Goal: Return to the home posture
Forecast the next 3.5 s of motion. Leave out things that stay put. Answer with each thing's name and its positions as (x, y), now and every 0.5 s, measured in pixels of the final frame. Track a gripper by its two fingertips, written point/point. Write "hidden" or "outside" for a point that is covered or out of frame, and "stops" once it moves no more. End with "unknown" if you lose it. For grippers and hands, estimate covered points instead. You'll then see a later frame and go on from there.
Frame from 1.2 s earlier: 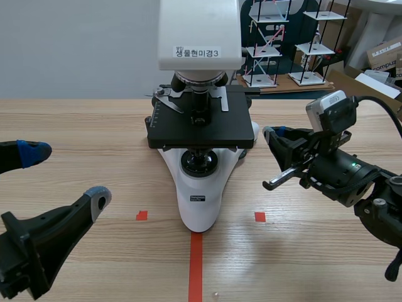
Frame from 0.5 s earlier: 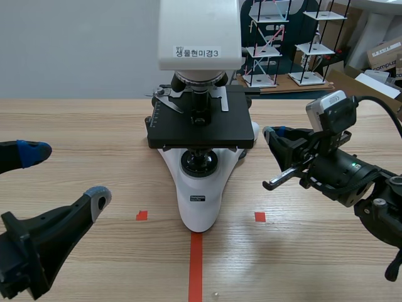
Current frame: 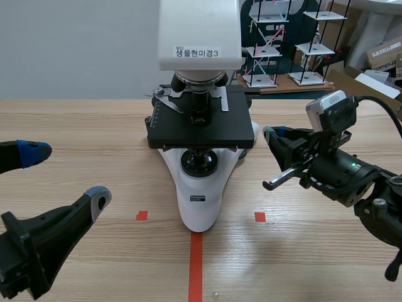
robot's right gripper: (274, 132)/(274, 132) (268, 141)/(293, 128) (284, 194)/(341, 159) (306, 199)/(372, 156) stops

